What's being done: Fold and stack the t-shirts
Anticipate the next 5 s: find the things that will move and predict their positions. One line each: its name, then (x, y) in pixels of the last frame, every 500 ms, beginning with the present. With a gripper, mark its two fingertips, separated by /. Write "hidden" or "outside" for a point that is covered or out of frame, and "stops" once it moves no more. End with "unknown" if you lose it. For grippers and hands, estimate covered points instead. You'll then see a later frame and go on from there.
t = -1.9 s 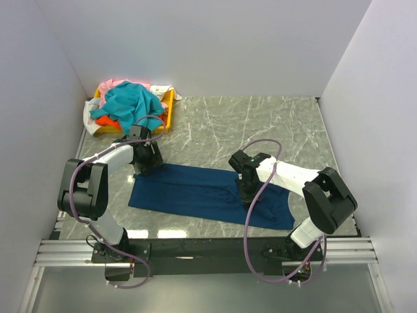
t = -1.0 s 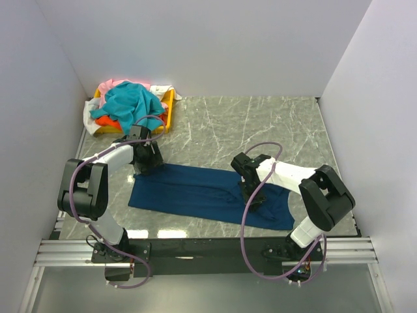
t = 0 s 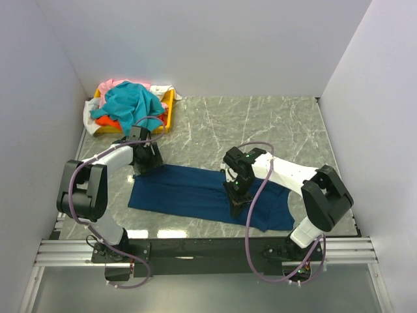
navy blue t-shirt: (212, 196) (212, 196) (212, 196) (213, 195) (211, 193) (208, 191) (207, 190) (207, 190) (209, 185) (211, 179) (211, 179)
robot's left gripper: (149, 174)/(163, 168) (147, 172)/(162, 166) (156, 171)/(171, 164) (159, 167)/(173, 160) (157, 167)/(172, 159) (151, 166)/(166, 158) (151, 162)/(167, 155) (152, 173)/(168, 166) (153, 170)/(169, 163) (167, 163)/(184, 159) (206, 187)/(219, 189)
robot's right gripper: (233, 216)/(233, 216) (228, 204)/(238, 203) (269, 179)/(279, 183) (279, 183)/(288, 188) (280, 179)/(287, 182) (278, 164)/(284, 167) (277, 168)/(283, 171) (277, 172)/(279, 173) (276, 164)/(276, 164) (270, 145)/(277, 148) (264, 174)/(271, 176)

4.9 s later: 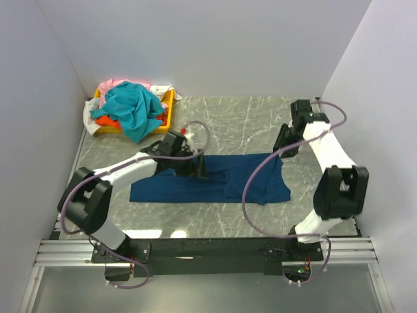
robot's left gripper: (192, 176)/(207, 176) (219, 192)/(231, 195) (223, 193)/(233, 194) (229, 195)/(230, 195) (222, 193)/(222, 193) (215, 191)/(224, 191) (193, 170)/(208, 169) (170, 171)/(186, 168) (170, 173)/(185, 168) (164, 185)/(180, 179) (162, 182)/(179, 176)
robot's right gripper: (273, 154)/(280, 157) (259, 198)/(265, 201) (259, 201)/(264, 204) (260, 203)/(266, 207) (260, 197)/(266, 201) (259, 196)/(265, 199) (255, 184)/(261, 187) (254, 180)/(260, 183) (253, 173)/(259, 176) (248, 157)/(254, 159) (248, 148)/(255, 150)

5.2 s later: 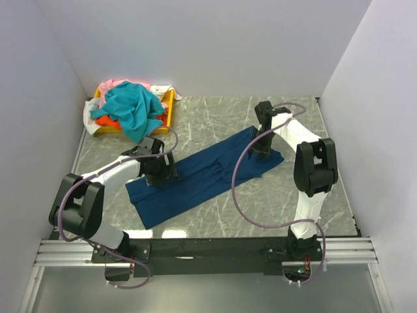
navy blue t-shirt: (202, 177) (202, 177) (203, 175) (205, 173) (205, 172) (205, 172) (206, 172) (211, 169) (217, 168) stops
robot's left gripper: (162, 184)/(179, 178) (163, 184)/(179, 179) (168, 186)/(183, 180) (174, 192)/(189, 187) (167, 188)/(183, 184) (164, 200)/(181, 195) (173, 203)/(189, 199) (191, 208)/(206, 204) (206, 212)/(220, 210) (195, 197)/(212, 198) (178, 207)/(194, 207)
robot's right gripper: (249, 159)/(256, 161) (247, 168)/(254, 170) (247, 155)/(254, 157) (246, 145)/(252, 147) (246, 131)/(253, 133) (232, 148)/(239, 151) (229, 152)/(236, 154) (225, 141)/(231, 143) (224, 136)/(231, 139) (228, 128)/(236, 131) (239, 201)/(247, 202)

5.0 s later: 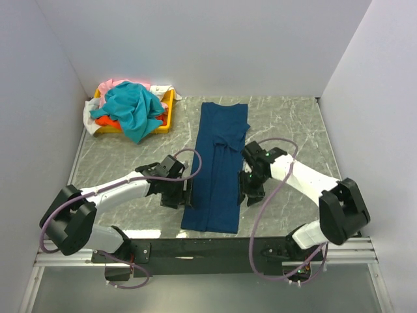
navy blue t-shirt: (217, 168) (217, 168) (217, 168) (217, 168) (217, 169) (217, 170) (218, 169) (219, 164) (220, 156) (220, 148) (221, 142)
robot's left gripper: (177, 207)/(193, 207) (174, 213)/(189, 213) (175, 214)/(189, 214) (175, 217)/(189, 217) (180, 221)/(189, 220) (181, 226)/(187, 225) (184, 226)/(184, 226) (187, 209)/(187, 209) (187, 190)/(187, 190) (193, 162)/(193, 162) (195, 143)/(195, 143)
robot's right gripper: (238, 204)/(247, 205) (232, 223)/(239, 223) (231, 231)/(238, 231) (235, 231)/(235, 231) (234, 234)/(234, 234) (234, 235)/(234, 235) (236, 234)/(236, 234) (238, 223)/(238, 223) (240, 203)/(240, 203) (241, 176)/(241, 176) (242, 155)/(242, 155)

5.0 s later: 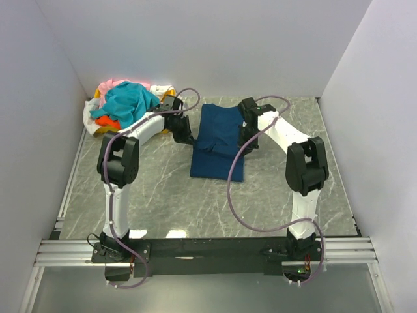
robot's left gripper: (195, 144)/(195, 144) (198, 140)/(198, 140) (187, 143)/(199, 137) (191, 155)/(203, 151) (201, 164)/(212, 161) (204, 168)/(215, 166) (204, 168)/(215, 166) (204, 168)/(215, 167) (199, 170)/(213, 169) (191, 168)/(205, 165) (186, 168)/(200, 165)
robot's right gripper: (242, 156)/(242, 156) (245, 155)/(245, 155) (241, 142)/(246, 142) (225, 151)/(230, 152) (220, 155)/(224, 155) (221, 153)/(225, 153) (222, 142)/(226, 143) (231, 120)/(235, 121) (239, 148)/(244, 149) (237, 174)/(242, 176) (237, 173)/(241, 174)

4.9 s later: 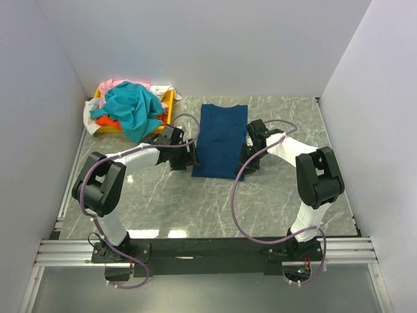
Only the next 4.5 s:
navy blue t-shirt: (222, 142) (222, 142) (222, 142) (222, 142) (222, 142) (222, 142) (221, 143) (221, 144) (219, 149) (215, 161)
robot's left gripper: (186, 168)/(200, 165) (186, 168)/(200, 165) (186, 168)/(199, 165) (186, 171)/(197, 168) (192, 173)/(198, 171) (197, 173)/(197, 173) (196, 172)/(196, 172) (194, 171)/(194, 171) (191, 169)/(191, 169) (182, 181)/(182, 181)
robot's right gripper: (236, 173)/(240, 174) (239, 172)/(243, 174) (240, 179)/(245, 181) (240, 181)/(241, 181) (240, 181)/(241, 181) (240, 181)/(240, 181) (241, 181)/(241, 181) (243, 182)/(243, 182) (244, 180)/(244, 180) (244, 190)/(244, 190)

